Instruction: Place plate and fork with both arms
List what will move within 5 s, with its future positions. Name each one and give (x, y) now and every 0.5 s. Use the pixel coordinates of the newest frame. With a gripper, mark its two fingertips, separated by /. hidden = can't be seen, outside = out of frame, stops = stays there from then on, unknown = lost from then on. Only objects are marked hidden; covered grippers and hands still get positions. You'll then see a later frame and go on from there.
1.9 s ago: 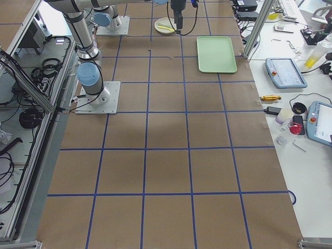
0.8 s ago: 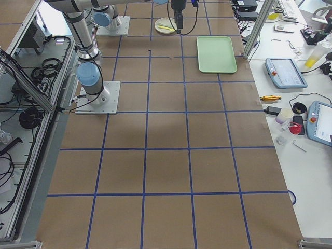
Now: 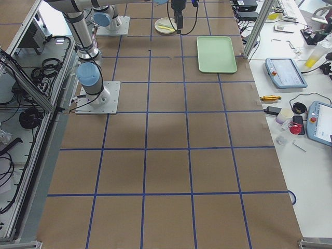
white round plate: (167, 26) (167, 26) (167, 26) (167, 26) (167, 26) (167, 26) (167, 26) (167, 26) (168, 25) (172, 22) (180, 23)
yellow plastic fork: (167, 28) (167, 28) (167, 28) (167, 28) (167, 28) (167, 28) (167, 28) (167, 28) (168, 27) (172, 25) (180, 25)
pale green spoon: (165, 25) (165, 25) (165, 25) (165, 25) (165, 25) (165, 25) (165, 25) (165, 25) (167, 24) (171, 22) (179, 22)
robot's left gripper: outside outside outside outside outside/(173, 1) (171, 8)/(171, 14) (167, 16)/(167, 20) (166, 19)/(166, 21) (167, 19)/(167, 19) (170, 16)/(170, 17) (176, 14)/(176, 14)

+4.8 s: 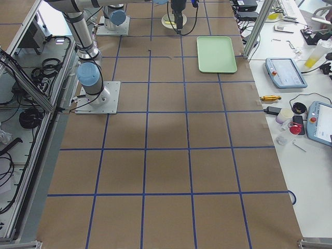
white round plate: (174, 21) (188, 25) (201, 29) (213, 39) (222, 48) (221, 51) (220, 53) stops
yellow plastic fork: (174, 23) (188, 28) (201, 33) (212, 42) (221, 51) (220, 54) (219, 57) stops
pale green spoon: (173, 20) (187, 25) (200, 29) (212, 39) (220, 48) (219, 50) (218, 53) stops
robot's left gripper: (173, 14)/(173, 14) (182, 15)/(182, 16) (198, 22)/(198, 22) (213, 31)/(213, 32) (217, 41)/(218, 41) (216, 44)/(216, 44) (215, 44)/(216, 45) (211, 28)/(215, 31) (195, 2)/(198, 8) outside outside

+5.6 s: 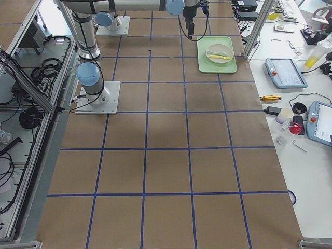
robot's right gripper: (188, 29)/(190, 39) (209, 39)/(209, 48) (214, 47)/(213, 56) (213, 50)/(212, 58) (213, 50)/(213, 58) (213, 52)/(214, 58) (213, 54)/(214, 58) (213, 55)/(214, 59) (213, 56)/(213, 59) (214, 55)/(214, 57) (217, 55)/(218, 57)

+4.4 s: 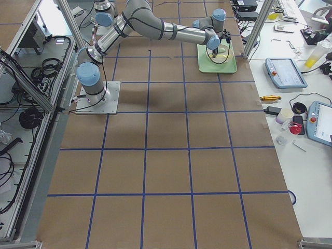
yellow plastic fork: (219, 56) (220, 59) (221, 63) (222, 66) (220, 67) stops
robot's right gripper: (213, 55)/(214, 58) (216, 53)/(216, 56) (218, 62)/(219, 65) (216, 66)/(216, 68) (214, 67)/(214, 70) (214, 66)/(214, 68) (213, 64)/(214, 69) (209, 55)/(211, 64) (193, 45)/(196, 53) (178, 36)/(180, 45) (174, 27)/(176, 36)

